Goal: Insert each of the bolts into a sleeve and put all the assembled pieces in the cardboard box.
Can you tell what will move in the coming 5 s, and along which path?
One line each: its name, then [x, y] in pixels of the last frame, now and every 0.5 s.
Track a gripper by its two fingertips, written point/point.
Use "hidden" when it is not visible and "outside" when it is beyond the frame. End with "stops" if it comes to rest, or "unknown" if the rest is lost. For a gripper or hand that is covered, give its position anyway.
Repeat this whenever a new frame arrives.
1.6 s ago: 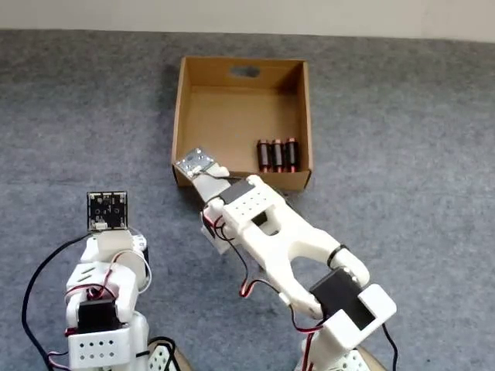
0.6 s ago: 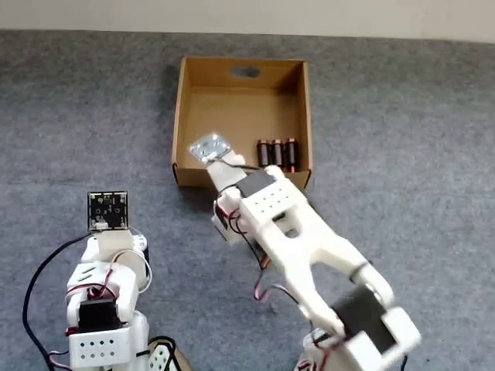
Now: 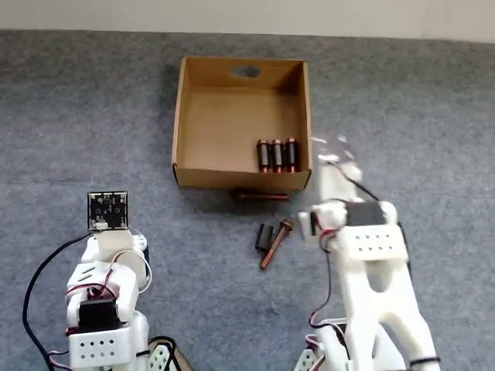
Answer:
right gripper: [319, 233]/[335, 232] [323, 250]/[338, 249] [326, 266]/[342, 266] [327, 270]/[343, 270] [326, 267]/[344, 267] [326, 262]/[346, 261] [333, 263]/[349, 255] [339, 274]/[347, 255] [334, 279]/[340, 260] [328, 281]/[333, 264] [324, 274]/[333, 261]

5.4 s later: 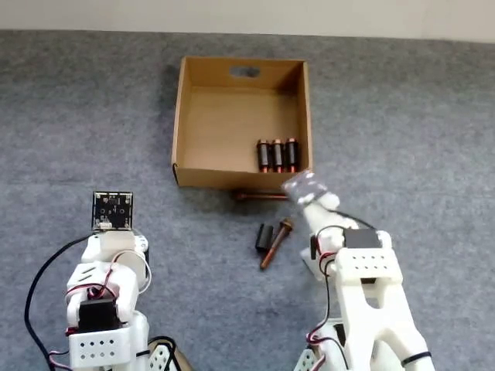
black sleeve: hidden hidden hidden hidden hidden [314, 236] [319, 232] [333, 230] [346, 229] stops
left gripper: [124, 255]/[133, 255] [124, 255]/[133, 255] [124, 255]/[133, 255] [122, 253]/[132, 254] [118, 247]/[129, 248] [111, 237]/[124, 238] [67, 178]/[92, 176] [93, 175]/[123, 178] [181, 196]/[205, 203] [215, 197]/[237, 202] [226, 196]/[243, 200]
right gripper: [321, 267]/[333, 259] [311, 267]/[325, 261] [311, 269]/[324, 261] [311, 266]/[324, 259] [308, 252]/[323, 248] [305, 239]/[321, 237] [311, 233]/[328, 233] [324, 230]/[341, 233] [337, 228]/[354, 232] stops

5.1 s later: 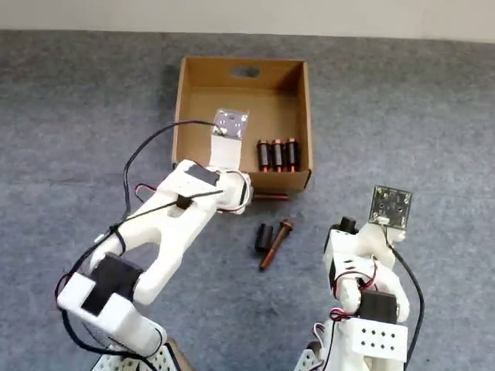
black sleeve: [346, 229] [346, 229] [346, 229] [346, 229] [346, 229] [346, 229] [345, 229] [344, 229] [342, 229] [335, 226] [303, 215]
copper-coloured bolt: [261, 196] [256, 201] [238, 222] [236, 224] [222, 232] [209, 241] [198, 247] [197, 245] [195, 242] [195, 232] [200, 189]
left gripper: [227, 196]/[244, 200] [232, 199]/[244, 202] [217, 209]/[233, 211] [208, 213]/[228, 212] [201, 222]/[220, 222] [195, 231]/[213, 231] [190, 238]/[206, 238] [189, 235]/[204, 236] [189, 233]/[201, 233] [189, 222]/[201, 223] [194, 180]/[207, 180]
right gripper: [337, 228]/[354, 232] [337, 228]/[354, 232] [337, 228]/[354, 232] [337, 228]/[354, 232] [337, 228]/[354, 232] [337, 228]/[354, 232] [337, 228]/[354, 232] [335, 228]/[352, 232] [334, 228]/[351, 231] [326, 226]/[343, 228] [294, 215]/[311, 214]

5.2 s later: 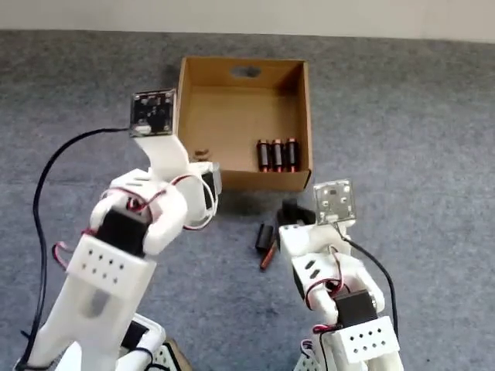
black sleeve: [290, 210] [280, 173] [281, 175] [281, 176] hidden hidden hidden hidden hidden [277, 182] [282, 180]
copper-coloured bolt: [203, 172] [225, 139] [246, 137] [268, 134] [278, 135] [281, 139] [282, 144] [282, 156] [280, 169] [278, 180] [282, 182]
left gripper: [196, 163]/[210, 163] [215, 128]/[230, 125] [237, 124]/[253, 122] [259, 120]/[276, 119] [271, 121]/[288, 121] [276, 125]/[292, 127] [278, 131]/[294, 134] [276, 144]/[292, 146] [272, 158]/[290, 162] [249, 166]/[271, 170] [160, 189]/[185, 189]
right gripper: [282, 211]/[299, 209] [269, 175]/[290, 172] [270, 176]/[290, 172] [271, 177]/[289, 172] [272, 178]/[290, 173] [272, 178]/[290, 175] [272, 179]/[291, 176] [272, 180]/[291, 177] [271, 181]/[290, 177] [268, 182]/[287, 179] [272, 182]/[292, 178]

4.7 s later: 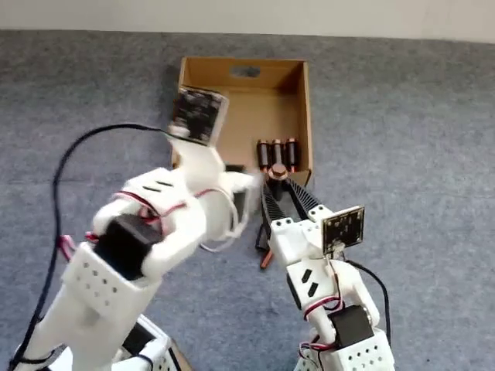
black sleeve: [277, 182] [285, 179] [298, 139] [264, 113] hidden hidden hidden hidden hidden hidden [252, 154]
copper-coloured bolt: [277, 183] [285, 181] [301, 142] [265, 117] [256, 128] [248, 140] hidden hidden hidden hidden [252, 155]
left gripper: [235, 168]/[259, 172] [111, 202]/[135, 201] [121, 240]/[144, 235] [125, 246]/[145, 241] stops
right gripper: [266, 182]/[286, 179] [275, 182]/[295, 178] [284, 138]/[307, 134] [255, 113]/[272, 111] [248, 127]/[264, 125] [240, 142]/[256, 139] [241, 151]/[256, 150] [240, 155]/[259, 153] [245, 181]/[265, 178] [252, 213]/[271, 209] [256, 234]/[275, 229]

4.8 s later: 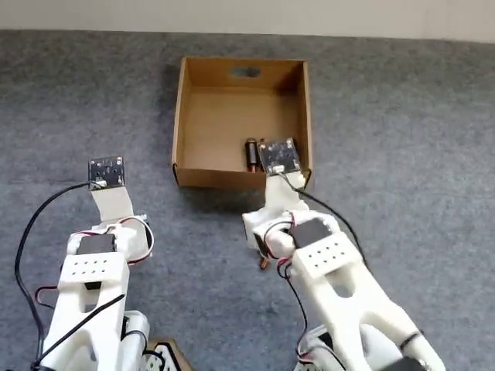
black sleeve: hidden hidden hidden hidden hidden [346, 227] [359, 230] [372, 232] [384, 235] [362, 227] [307, 203]
copper-coloured bolt: [277, 243] [278, 244] [279, 245] [282, 247] [282, 247] [282, 247] [281, 245] [281, 243] [281, 241] hidden [220, 158]
left gripper: [125, 246]/[145, 241] [125, 246]/[145, 241] [125, 246]/[145, 241] [125, 246]/[145, 241] [125, 246]/[145, 241] [174, 218]/[198, 223] [209, 223]/[228, 229] [244, 228]/[259, 234] [278, 233]/[289, 240] [248, 206]/[259, 211] [219, 164]/[233, 168]
right gripper: [256, 233]/[275, 228] [255, 237]/[274, 231] [255, 241]/[273, 234] [258, 242]/[272, 236] [278, 206]/[293, 200] [336, 226]/[354, 226] [350, 228]/[367, 231] [363, 229]/[380, 236] [376, 230]/[392, 240] [353, 224]/[371, 229] [298, 202]/[317, 201]

